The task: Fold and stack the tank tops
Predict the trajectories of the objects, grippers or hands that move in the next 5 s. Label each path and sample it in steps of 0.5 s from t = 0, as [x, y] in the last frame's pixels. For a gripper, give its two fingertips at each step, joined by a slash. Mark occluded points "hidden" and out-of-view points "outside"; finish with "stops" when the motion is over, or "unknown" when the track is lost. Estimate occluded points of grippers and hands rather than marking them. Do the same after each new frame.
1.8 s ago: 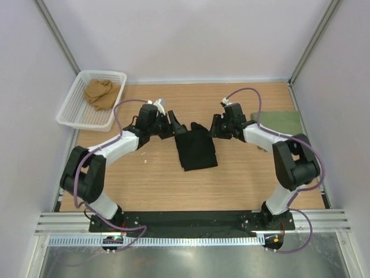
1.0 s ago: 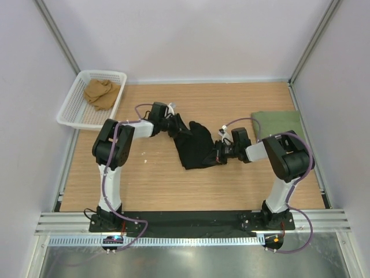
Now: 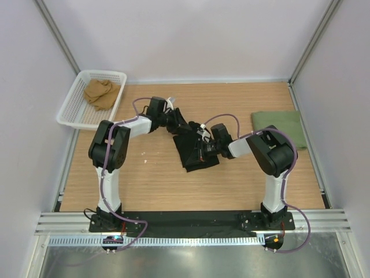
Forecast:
black tank top: [196, 148] [197, 148] [197, 148] [198, 148] [202, 145] [207, 142] [207, 142] [196, 145] [184, 147] stops
folded green tank top: [279, 130] [279, 130] [279, 130] [279, 130] [279, 130] [279, 130] [272, 131] [242, 134] [236, 133] stops
robot's left gripper: [188, 131]/[192, 129] [180, 131]/[187, 127] [169, 146]/[183, 138] [176, 152]/[190, 143] [172, 152]/[186, 144] [170, 157]/[184, 150] [168, 157]/[183, 152] [167, 158]/[182, 153] [161, 159]/[176, 153] [156, 161]/[170, 153] [165, 155]/[176, 147]
robot's right gripper: [186, 164]/[187, 164] [188, 150]/[193, 151] [202, 132]/[215, 133] [204, 139]/[218, 139] [236, 128]/[248, 129] [252, 128]/[262, 128] [257, 131]/[258, 131] [220, 138]/[220, 137] [212, 136]/[214, 136] [197, 136]/[212, 135] [181, 139]/[194, 138]

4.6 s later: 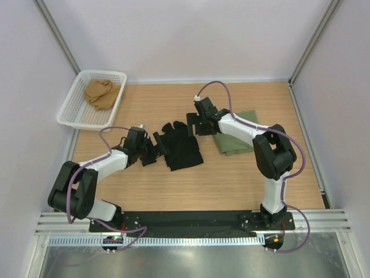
black tank top: [182, 147] [183, 146] [184, 145] [187, 145] [193, 136] [199, 126] [209, 116] [218, 115] [228, 121] [239, 127] [242, 128]
robot's left gripper: [157, 160]/[170, 152] [167, 153]/[177, 145] [176, 148]/[176, 147] [179, 147]/[179, 147] [186, 134]/[186, 134] [191, 122]/[191, 122] [200, 109]/[201, 109] [218, 109]/[219, 109] [231, 111]/[232, 111] [234, 129]/[234, 129] [236, 125]/[236, 124]
robot's right gripper: [189, 136]/[204, 134] [180, 139]/[191, 138] [183, 141]/[184, 141] [189, 137]/[189, 137] [196, 128]/[197, 128] [199, 115]/[200, 115] [209, 102]/[209, 103] [226, 105]/[226, 106] [237, 106]/[238, 107] [240, 117]/[241, 117] [242, 116]/[242, 116]

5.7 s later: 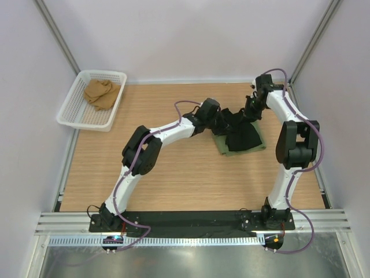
black tank top: [241, 132] [240, 134] [240, 134] [240, 133] [240, 132] [240, 131] [240, 131] [239, 130] [251, 128] [263, 125] [276, 122]
folded green tank top: [238, 133] [238, 133] [238, 133] [238, 133] [238, 133] [238, 133] [238, 133] [238, 133] [249, 130] [261, 128] [273, 126]
robot's left gripper: [235, 132]/[235, 132] [223, 138]/[233, 133] [219, 126]/[230, 121] [218, 128]/[227, 123] [223, 123]/[223, 123] [227, 118]/[227, 118] [220, 118]/[229, 116] [195, 114]/[211, 111] [144, 138]/[161, 130] [136, 150]/[153, 142] [135, 150]/[153, 143]
robot's right gripper: [241, 123]/[242, 123] [238, 121]/[248, 124] [238, 116]/[249, 120] [237, 115]/[244, 118] [240, 116]/[240, 116] [243, 112]/[243, 112] [239, 111]/[248, 114] [245, 108]/[256, 113] [209, 134]/[218, 133] [212, 138]/[218, 137] [235, 134]/[247, 136]

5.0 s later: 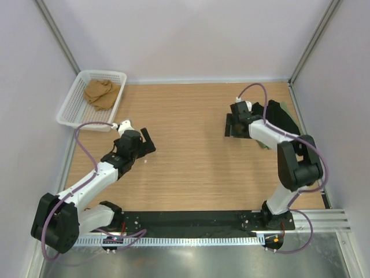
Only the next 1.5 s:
robot's left gripper: [134, 150]/[152, 143] [128, 153]/[145, 146] [125, 157]/[142, 151] [125, 157]/[142, 151]
robot's right gripper: [229, 134]/[244, 136] [216, 146]/[235, 145] stops

